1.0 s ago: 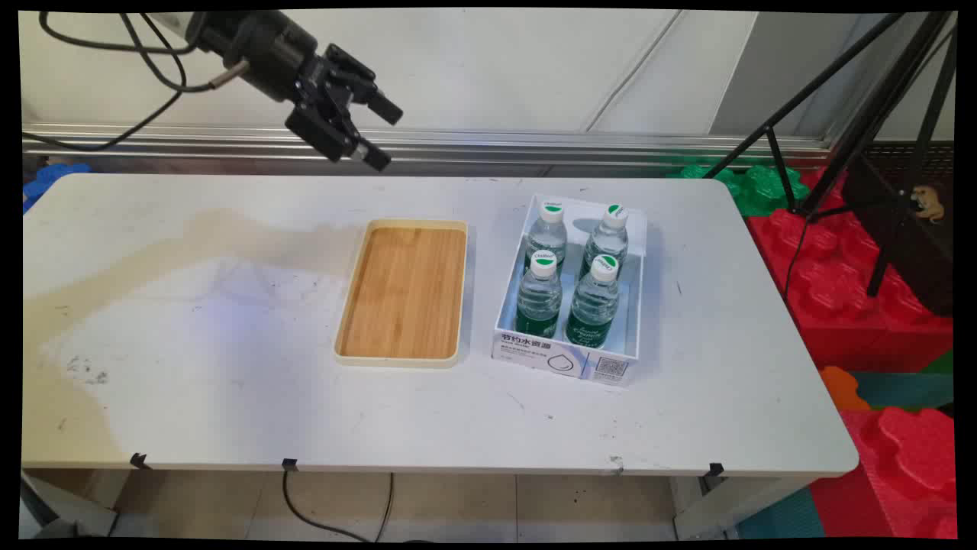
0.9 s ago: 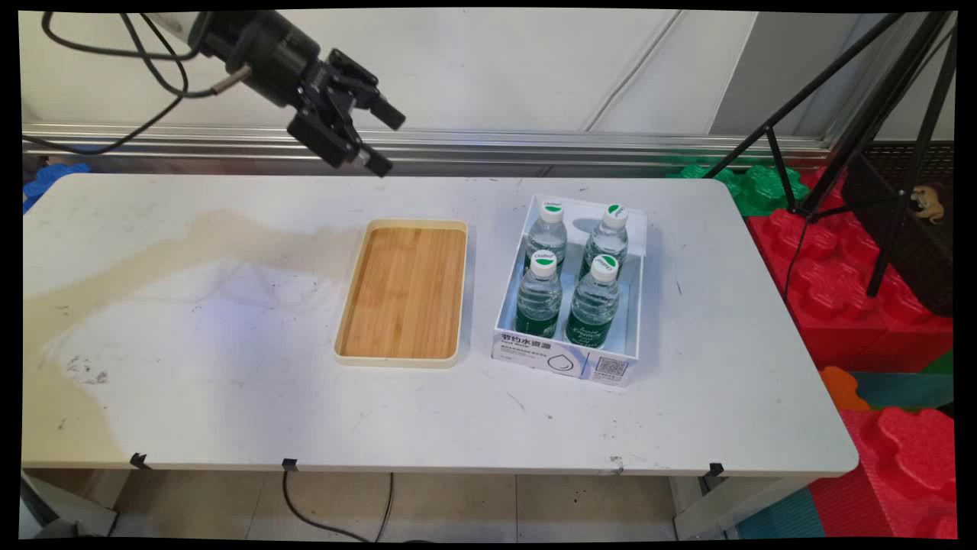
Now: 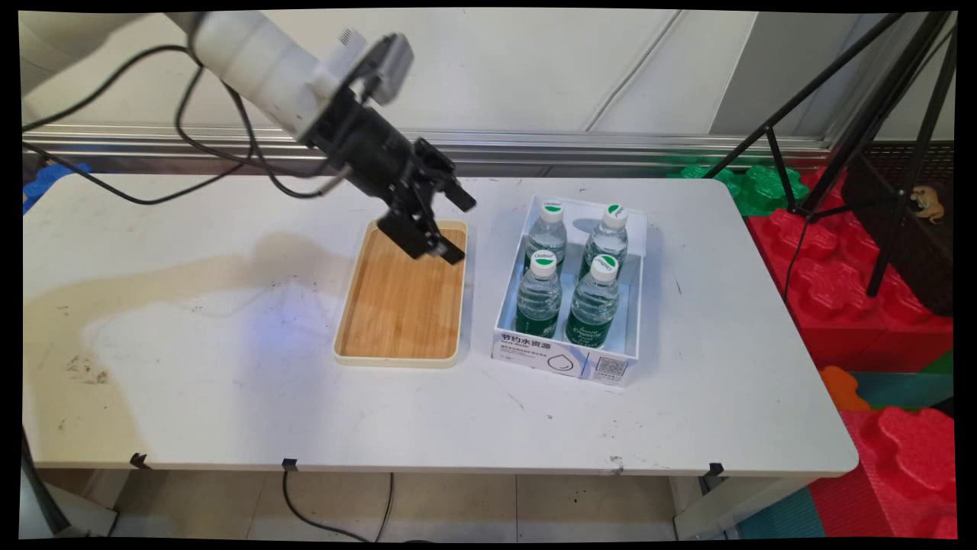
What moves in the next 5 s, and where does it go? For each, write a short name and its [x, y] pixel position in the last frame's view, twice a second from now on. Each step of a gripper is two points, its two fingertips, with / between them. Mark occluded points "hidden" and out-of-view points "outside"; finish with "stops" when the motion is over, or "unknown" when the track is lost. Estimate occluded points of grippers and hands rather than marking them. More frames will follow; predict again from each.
water bottle with green label: [539, 302] [539, 302] [539, 302] [539, 302] [538, 296] [538, 289] [537, 283] [513, 252] [478, 223] [437, 191] [420, 176]
black robot gripper: [459, 258]/[472, 206] [498, 289]/[506, 236] [526, 312]/[533, 260] [544, 323]/[550, 274] [547, 317]/[552, 271] [549, 309]/[552, 266] [551, 301]/[553, 261] [526, 270]/[530, 231] [488, 241]/[495, 202] [446, 206]/[453, 169] [429, 188]/[435, 154]

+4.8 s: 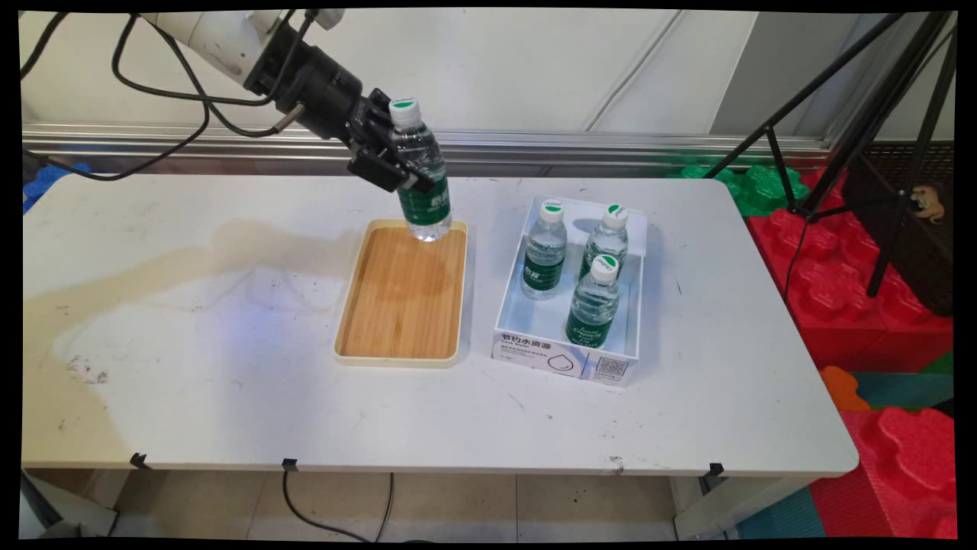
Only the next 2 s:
water bottle with green label: [421, 173] [418, 180] [425, 193] [430, 204] [433, 209]
black robot gripper: [430, 186]/[437, 151] [428, 189]/[432, 158] [434, 202]/[438, 172] [439, 215]/[444, 185] [441, 223]/[446, 191]

